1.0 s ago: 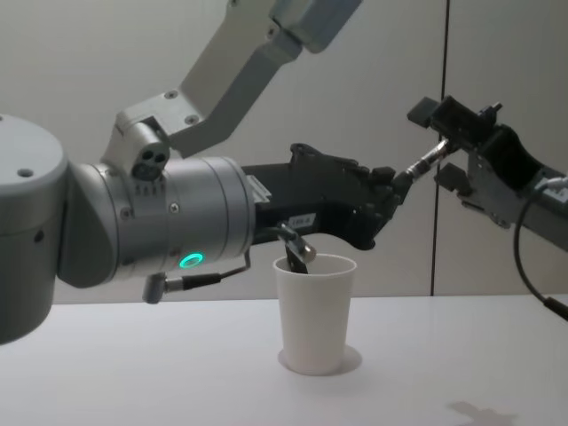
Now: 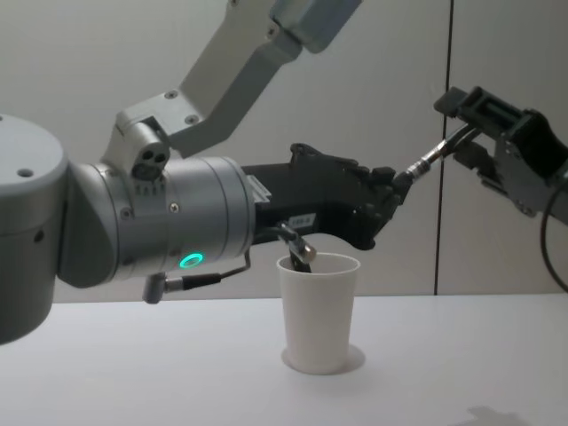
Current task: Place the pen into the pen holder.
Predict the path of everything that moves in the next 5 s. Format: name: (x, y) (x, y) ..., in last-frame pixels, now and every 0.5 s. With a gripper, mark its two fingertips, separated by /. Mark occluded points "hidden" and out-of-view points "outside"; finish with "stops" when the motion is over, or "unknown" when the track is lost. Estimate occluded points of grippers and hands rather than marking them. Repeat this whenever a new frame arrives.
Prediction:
black and silver pen: (430, 157) (430, 154) (428, 150) (430, 149) (434, 147) (450, 134) (454, 126) (447, 124) (429, 132) (404, 147) (381, 163)
left gripper: (390, 174)/(406, 179) (390, 173)/(406, 178) (390, 170)/(406, 175) (382, 167)/(418, 191) (370, 159)/(432, 205) (365, 154)/(438, 209) stops
right gripper: (443, 102)/(460, 153) (461, 103)/(470, 130) (461, 98)/(468, 115) (462, 96)/(469, 112) (463, 92)/(470, 105) (471, 78)/(480, 87) (470, 70)/(480, 76) (461, 69)/(471, 74) (442, 79)/(451, 83) (416, 97)/(425, 101) (392, 116)/(401, 119)

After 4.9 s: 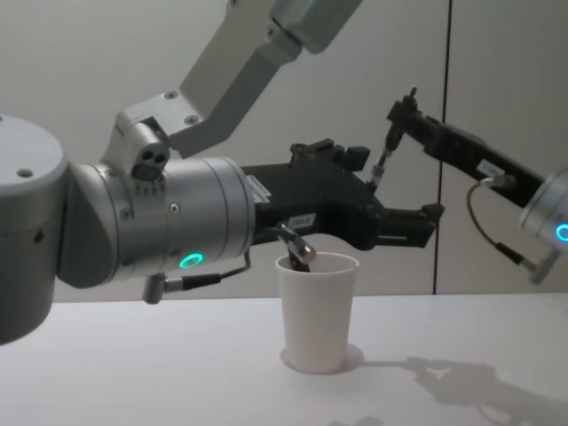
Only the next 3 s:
black and silver pen: (383, 160) (369, 177) (348, 254) (324, 291) (313, 295) stops
right gripper: (396, 112)/(405, 115) (379, 131)/(388, 134) (358, 150)/(366, 144) (340, 157)/(349, 147) (334, 157)/(340, 144) stops

